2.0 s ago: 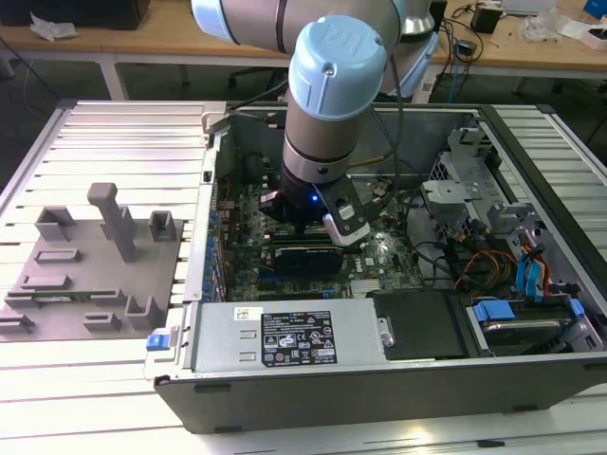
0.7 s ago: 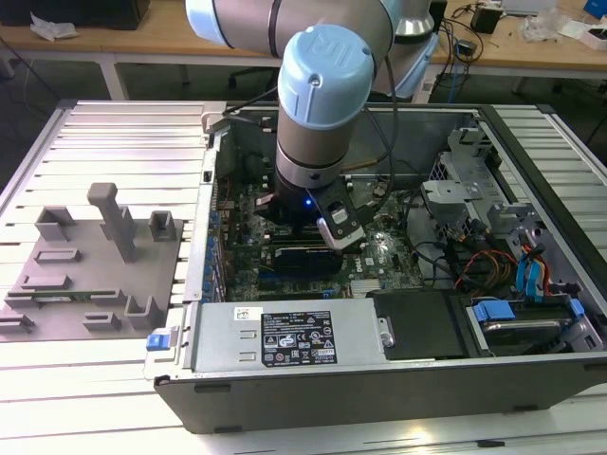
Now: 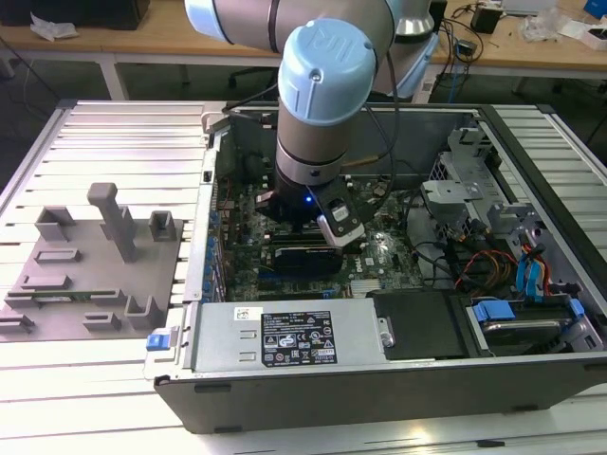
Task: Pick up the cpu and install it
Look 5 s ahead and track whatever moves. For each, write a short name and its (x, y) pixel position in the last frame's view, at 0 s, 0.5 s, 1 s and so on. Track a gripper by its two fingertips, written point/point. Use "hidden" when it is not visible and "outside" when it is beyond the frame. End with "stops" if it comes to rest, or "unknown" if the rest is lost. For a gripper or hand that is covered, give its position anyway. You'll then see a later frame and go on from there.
gripper: (297, 228)/(297, 228) (298, 230)/(297, 230) (298, 229)/(297, 229) (297, 229)/(297, 229) (294, 226)/(293, 226) (294, 225)/(294, 225) (295, 214)/(295, 214) (296, 203)/(295, 203) (297, 203)/(296, 203) (300, 212)/(300, 212) (309, 212)/(308, 212)

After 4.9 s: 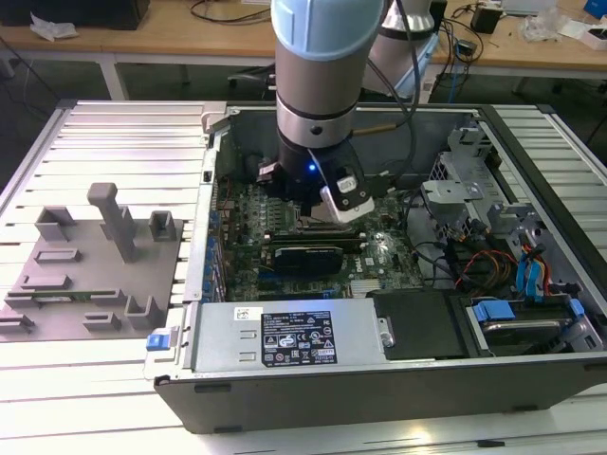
gripper: (307, 213)/(306, 213) (317, 214)/(317, 214) (316, 219)/(315, 218) (306, 223)/(306, 223) (302, 223)/(302, 223) (300, 224)/(299, 224) (300, 224)/(299, 224) (299, 227)/(298, 227) stops

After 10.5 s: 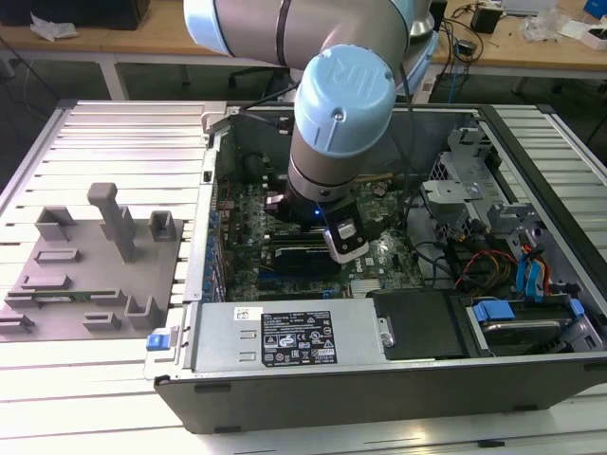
gripper: (305, 228)/(305, 228) (311, 228)/(311, 228) (318, 228)/(317, 228) (319, 228)/(319, 228) (319, 228)/(319, 228) (319, 227)/(319, 227) (317, 227)/(317, 227) (312, 227)/(311, 227) (309, 230)/(309, 230) (310, 236)/(310, 236) (311, 231)/(311, 231)

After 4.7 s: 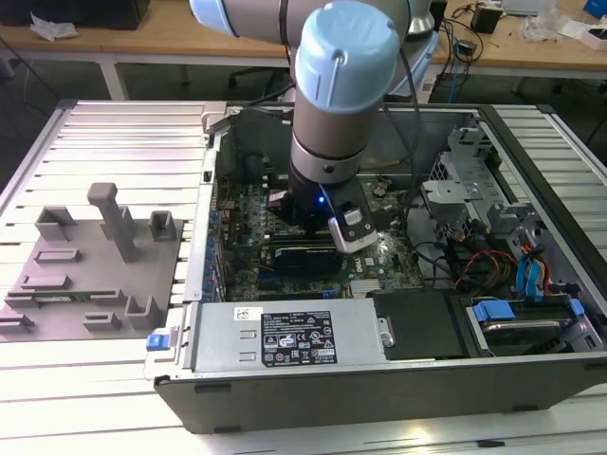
gripper: (310, 235)/(310, 235) (312, 225)/(312, 225) (313, 225)/(312, 225) (312, 219)/(311, 219) (309, 222)/(309, 222) (308, 220)/(308, 220) (308, 220)/(308, 220) (309, 215)/(308, 215) (309, 212)/(308, 212) (309, 215)/(308, 215) (308, 220)/(308, 220)

